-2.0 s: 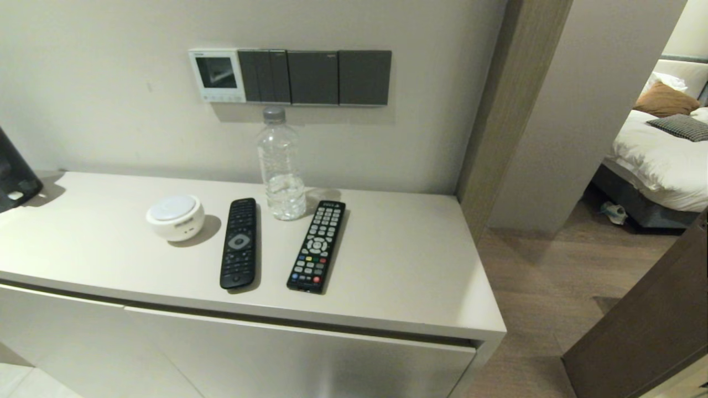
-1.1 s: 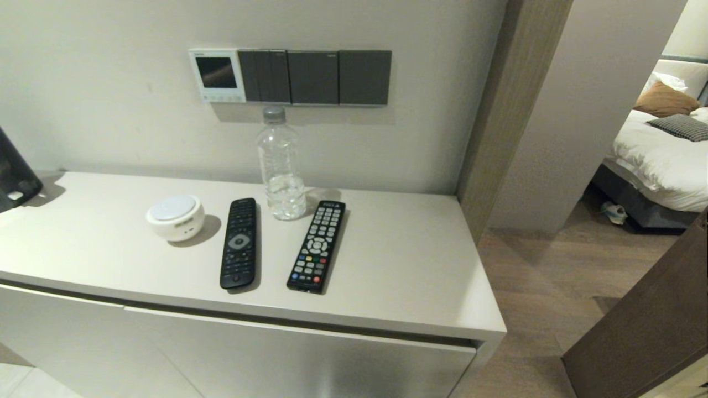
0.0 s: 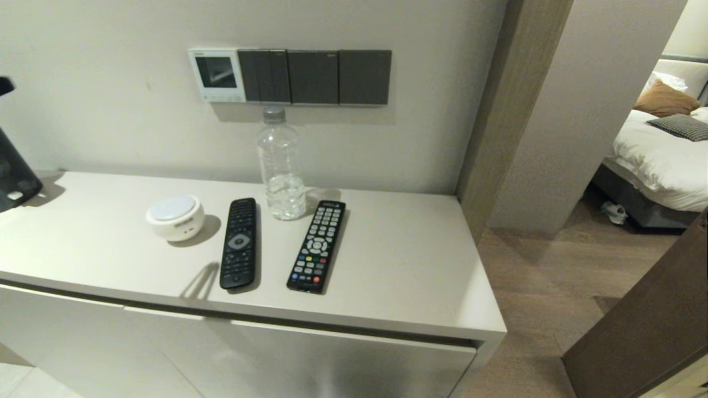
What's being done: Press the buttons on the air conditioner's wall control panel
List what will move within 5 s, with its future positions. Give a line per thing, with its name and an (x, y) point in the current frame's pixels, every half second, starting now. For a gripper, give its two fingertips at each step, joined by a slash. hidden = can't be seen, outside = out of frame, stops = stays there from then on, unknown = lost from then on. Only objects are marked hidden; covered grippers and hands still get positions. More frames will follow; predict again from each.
robot's left gripper: (2, 84)/(4, 83) (180, 59)/(181, 59) (233, 88)/(233, 88) (243, 95)/(244, 94) (243, 99)/(244, 99) (238, 100)/(239, 99) (239, 103)/(240, 102) (233, 99)/(234, 98) (234, 98)/(235, 98) (234, 102)/(234, 101) (227, 97)/(228, 96)

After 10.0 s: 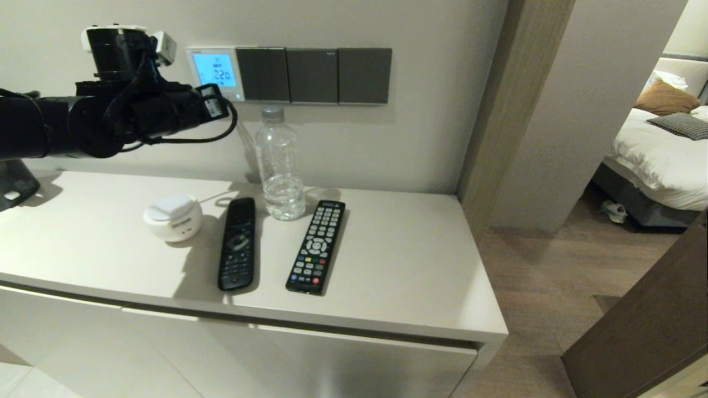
robot's left gripper: (220, 101)/(221, 101) (215, 100)/(216, 100) (215, 99)/(216, 98) (215, 97)/(216, 97) (214, 97)/(214, 97) (208, 92)/(209, 92) (213, 96)/(214, 95) stops

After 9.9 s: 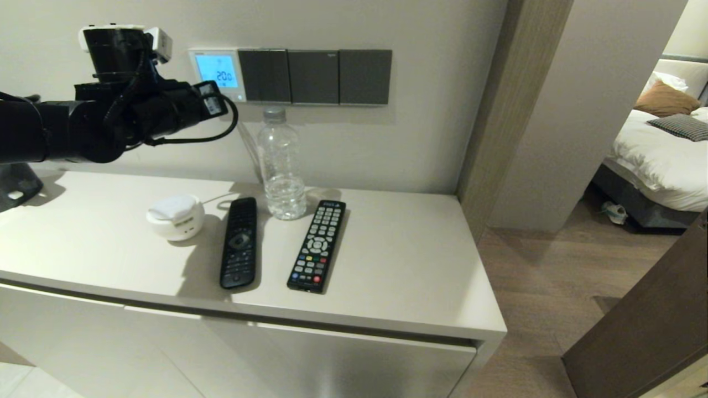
robot's left gripper: (217, 98)/(218, 97) (213, 100)/(214, 100) (180, 115)/(181, 115) (81, 148)/(82, 148) outside outside (18, 394)/(20, 394) outside outside outside outside

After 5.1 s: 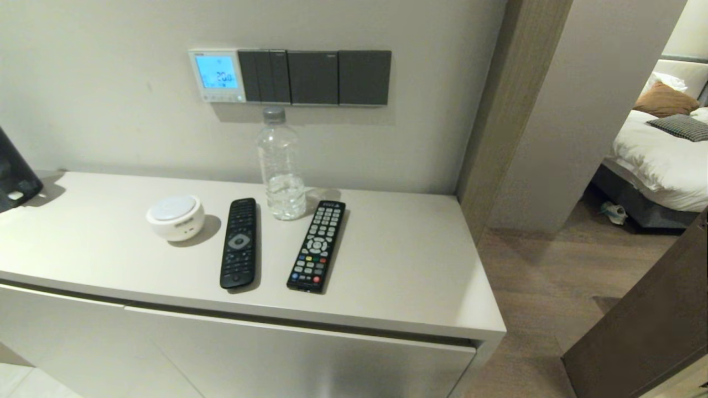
robot's left gripper: outside outside outside outside outside outside outside outside (23, 84)/(24, 84) (137, 66)/(138, 66) (197, 79)/(198, 79)

